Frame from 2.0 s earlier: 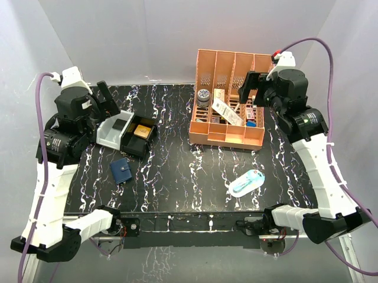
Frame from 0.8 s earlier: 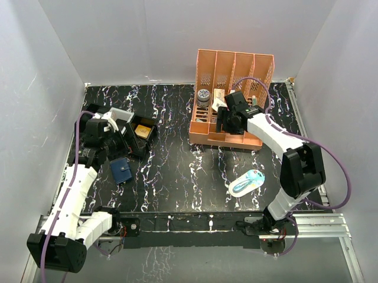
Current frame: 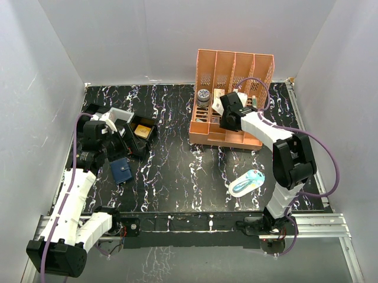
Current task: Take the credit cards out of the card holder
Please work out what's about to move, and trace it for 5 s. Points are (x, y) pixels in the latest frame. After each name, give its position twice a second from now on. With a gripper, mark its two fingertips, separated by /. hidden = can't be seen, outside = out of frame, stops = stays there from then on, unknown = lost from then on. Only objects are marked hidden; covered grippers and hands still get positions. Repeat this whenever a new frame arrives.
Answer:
orange desk organizer: (230, 101) (236, 103) (242, 104) (243, 104) (243, 104) (243, 104) (243, 104) (243, 104) (243, 104) (246, 103) (255, 101)
right gripper: (222, 127)/(229, 130) (226, 129)/(233, 132) (231, 130)/(237, 135) (232, 131)/(237, 135) (232, 131)/(237, 135) (231, 130)/(237, 135) (229, 130)/(236, 134) (225, 125)/(235, 130) (216, 120)/(228, 124) (218, 120)/(229, 123) (230, 116)/(242, 121)

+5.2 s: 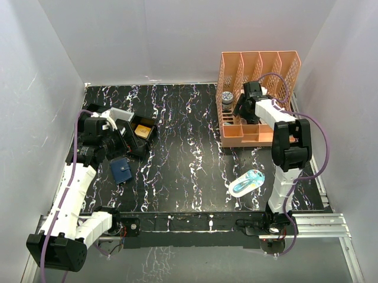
black and grey three-compartment tray: (116, 130) (116, 130) (116, 130) (116, 130) (117, 130) (119, 131) (121, 132) (130, 134) (153, 137) (170, 139) (172, 139)
left gripper: (138, 147)/(125, 153) (138, 147)/(125, 153) (138, 147)/(125, 153) (143, 144)/(130, 150) (151, 142)/(137, 147) (158, 140)/(144, 143) (164, 139)/(152, 139) (178, 138)/(165, 137) (202, 139)/(189, 137) (217, 139)/(204, 136) (187, 137)/(174, 138)
right gripper: (234, 115)/(247, 121) (239, 109)/(252, 116) (199, 118)/(212, 121) (205, 119)/(217, 121) (208, 120)/(220, 123) (208, 123)/(222, 127) (209, 126)/(224, 131) (213, 129)/(228, 134) (223, 129)/(236, 136) (228, 128)/(241, 135) (219, 139)/(234, 146)

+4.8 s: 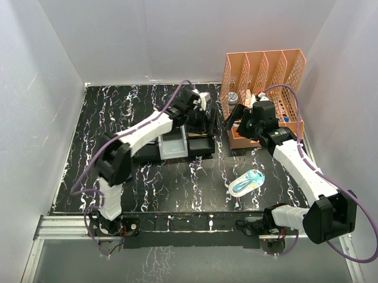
navy blue card holder: (120, 171) (120, 171) (120, 171) (120, 171) (121, 171) (121, 172) (140, 177) (159, 179) stops
light blue blister pack: (246, 183) (246, 183) (260, 177) (270, 173) (273, 171) stops
left gripper: (215, 134)/(203, 133) (145, 141)/(132, 146) (131, 150)/(111, 164) (127, 155)/(104, 175) (128, 158)/(107, 178) (129, 160)/(110, 179) (143, 171)/(128, 185) (166, 177)/(152, 189) (160, 176)/(147, 187) (146, 176)/(134, 190) (150, 176)/(139, 189)
right gripper: (226, 127)/(240, 135) (210, 156)/(225, 161) (224, 166)/(236, 174) (227, 161)/(242, 170) (224, 154)/(241, 163) (220, 154)/(236, 163) (219, 154)/(235, 163) (208, 162)/(224, 167) (190, 171)/(204, 172) (159, 175)/(167, 177) (158, 175)/(165, 178)

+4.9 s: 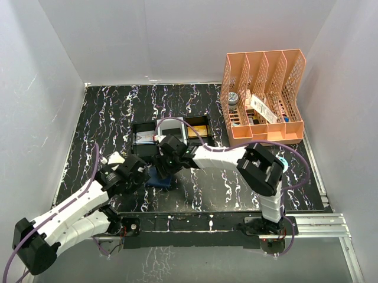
navy blue card holder: (158, 179) (164, 180) (169, 182) stops
left gripper: (149, 176)/(138, 189) (154, 176)/(143, 187) (159, 176)/(148, 186) (159, 176)/(148, 186) (161, 177)/(150, 186) (164, 178)/(154, 187) (168, 179)/(158, 188) (169, 180)/(159, 188) (169, 180)/(159, 188) (169, 180)/(159, 188) (169, 177)/(156, 185)
right gripper: (158, 175)/(165, 178) (163, 176)/(169, 179) (168, 177)/(174, 180) (165, 179)/(172, 182) (169, 180)/(174, 183) (174, 180)/(178, 182) (179, 180)/(182, 181) (182, 179)/(186, 180) stops

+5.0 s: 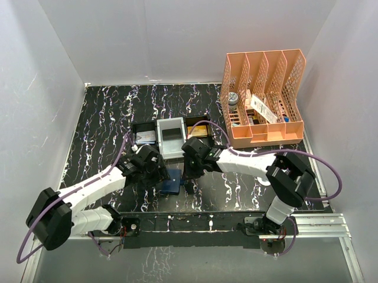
navy blue card holder: (171, 182) (167, 183) (159, 186) (165, 185) (168, 186) stops
left gripper: (169, 176)/(156, 185) (163, 169)/(150, 178) (158, 170)/(147, 179) (162, 172)/(149, 180) (168, 175)/(154, 182) (168, 175)/(155, 182) (169, 174)/(155, 181) (169, 173)/(155, 180) (172, 174)/(158, 180) (179, 176)/(167, 182) (185, 179)/(174, 184)
right gripper: (182, 179)/(186, 180) (175, 176)/(178, 177) (162, 173)/(166, 175) (188, 179)/(191, 181) (191, 183)/(194, 185) (191, 183)/(194, 185) (191, 183)/(194, 185) (191, 183)/(194, 185) (191, 183)/(194, 185) (191, 183)/(194, 185) (190, 180)/(194, 182)

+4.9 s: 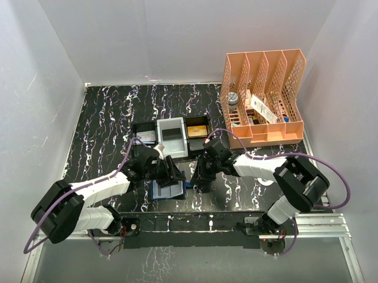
left gripper: (185, 179)/(174, 183) (185, 179)/(175, 185) (183, 184)/(172, 189) (172, 186)/(162, 191) (161, 188)/(153, 193) (156, 189)/(148, 194) stops
right gripper: (191, 182)/(195, 185) (185, 166)/(191, 169) (180, 176)/(186, 178) (173, 178)/(179, 180) (166, 180)/(172, 182) (159, 181)/(166, 183) (154, 181)/(161, 184) (158, 182)/(165, 184) (162, 183)/(169, 184) (160, 183)/(167, 185) (156, 183)/(163, 186)

